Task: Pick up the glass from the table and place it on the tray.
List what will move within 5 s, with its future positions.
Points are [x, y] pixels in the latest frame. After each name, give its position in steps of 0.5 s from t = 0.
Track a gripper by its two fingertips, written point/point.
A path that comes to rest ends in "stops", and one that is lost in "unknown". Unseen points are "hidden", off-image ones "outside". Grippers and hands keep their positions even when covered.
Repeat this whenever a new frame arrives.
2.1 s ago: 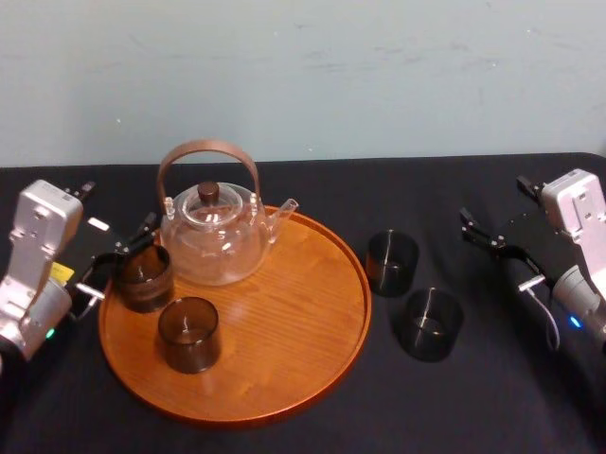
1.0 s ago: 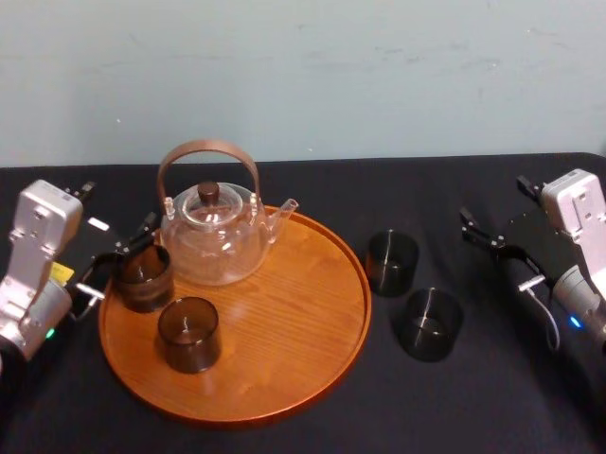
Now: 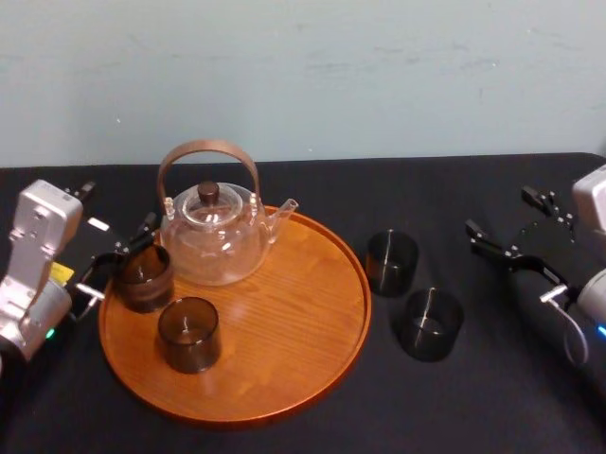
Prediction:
robot's right gripper: [472, 220]/[524, 191] [482, 262]/[531, 228] [478, 306]/[518, 264] [467, 335]/[502, 288] [453, 337]/[487, 292] [443, 341]/[476, 299] [436, 342]/[468, 302] [426, 337]/[457, 297] [413, 334]/[444, 294] stops

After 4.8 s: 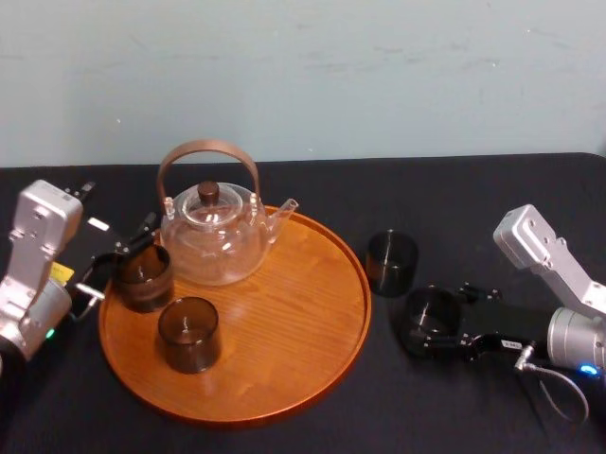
smoky glass cup: [430, 322] [430, 323] [427, 319] [403, 302] [357, 292] [319, 300] [298, 318] [293, 326] [290, 333] stops
robot's right gripper: [413, 331]/[441, 295] [414, 331]/[442, 295] [414, 332]/[437, 291] [389, 316]/[409, 271] [340, 305]/[359, 258] [303, 316]/[320, 268] [282, 335]/[299, 287] [276, 342]/[293, 295] [274, 348]/[291, 302] [275, 352]/[293, 306] [276, 355]/[296, 306]

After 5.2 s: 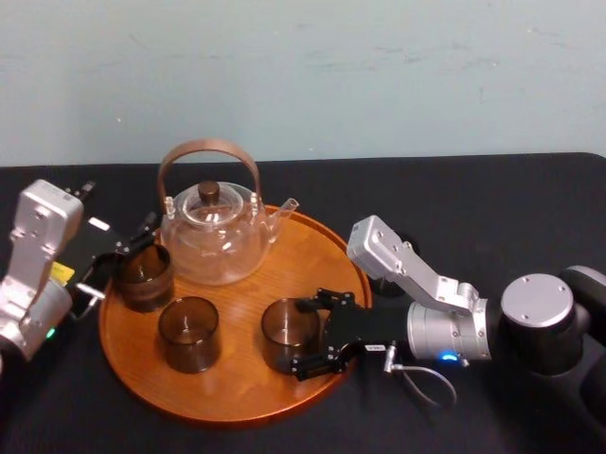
robot's right gripper: [276, 356]/[296, 305] [276, 354]/[296, 303] [295, 347]/[316, 296] [330, 346]/[351, 294] [378, 317]/[405, 271] [417, 280]/[453, 243] [429, 275]/[467, 245] [409, 278]/[444, 248] [391, 270]/[425, 240] [379, 267]/[413, 237] [372, 263]/[405, 233]

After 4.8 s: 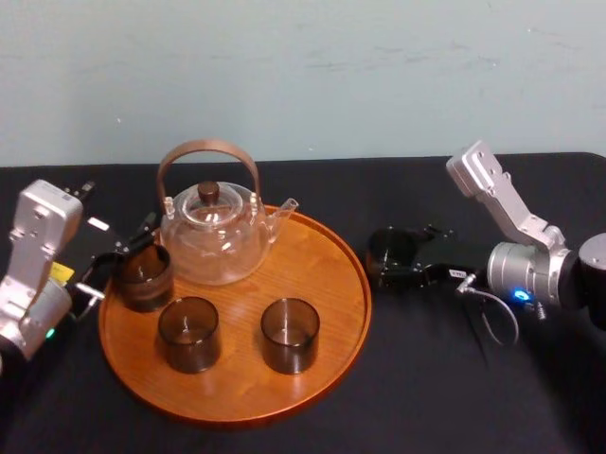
smoky glass cup: [391, 260] [391, 260] [392, 260] [397, 254] [404, 228] [369, 231] [334, 233] [320, 243] [315, 253] [313, 258] [313, 259]
robot's right gripper: [374, 265]/[407, 234] [372, 263]/[406, 233] [374, 262]/[404, 234] [380, 256]/[410, 229] [386, 230]/[418, 200] [347, 225]/[376, 192] [313, 237]/[340, 203] [300, 248]/[325, 215] [296, 257]/[322, 225] [296, 264]/[321, 232] [297, 266]/[322, 234]

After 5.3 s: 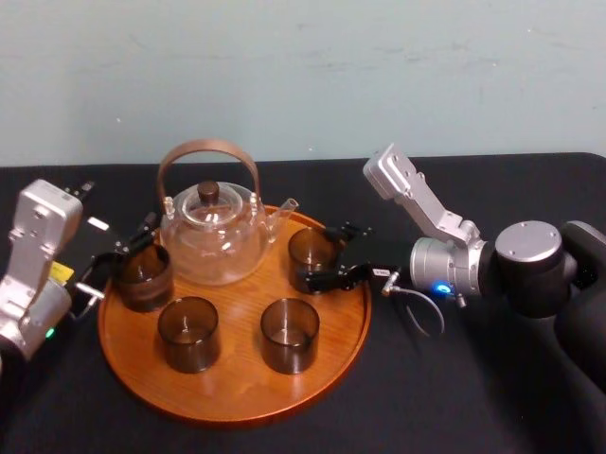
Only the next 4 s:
robot's right gripper: [296, 269]/[325, 234] [298, 268]/[326, 232] [325, 272]/[353, 235] [368, 258]/[399, 221] [412, 216]/[455, 186] [434, 229]/[480, 205] [435, 233]/[482, 210] stops

